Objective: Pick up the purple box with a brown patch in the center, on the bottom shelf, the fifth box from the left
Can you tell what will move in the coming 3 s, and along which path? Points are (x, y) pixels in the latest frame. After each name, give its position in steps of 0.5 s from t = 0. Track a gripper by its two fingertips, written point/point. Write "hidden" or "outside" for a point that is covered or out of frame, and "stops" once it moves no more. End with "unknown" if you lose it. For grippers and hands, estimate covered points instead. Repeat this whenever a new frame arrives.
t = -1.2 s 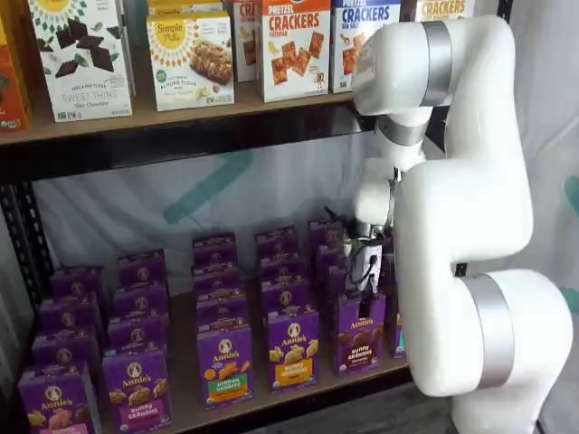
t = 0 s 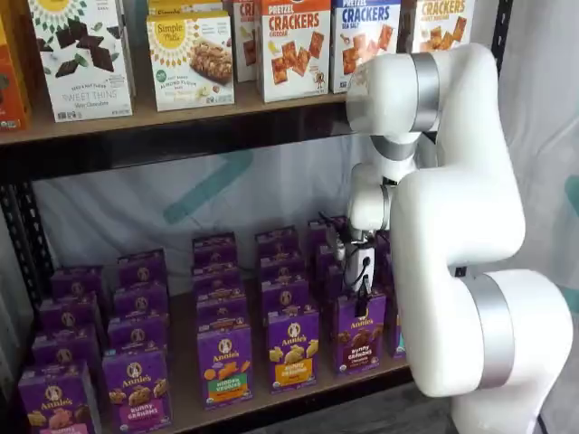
robot gripper: (360, 316)/(354, 301) (360, 323)/(353, 307) (359, 327)/(352, 310) (358, 326)/(352, 312) stops

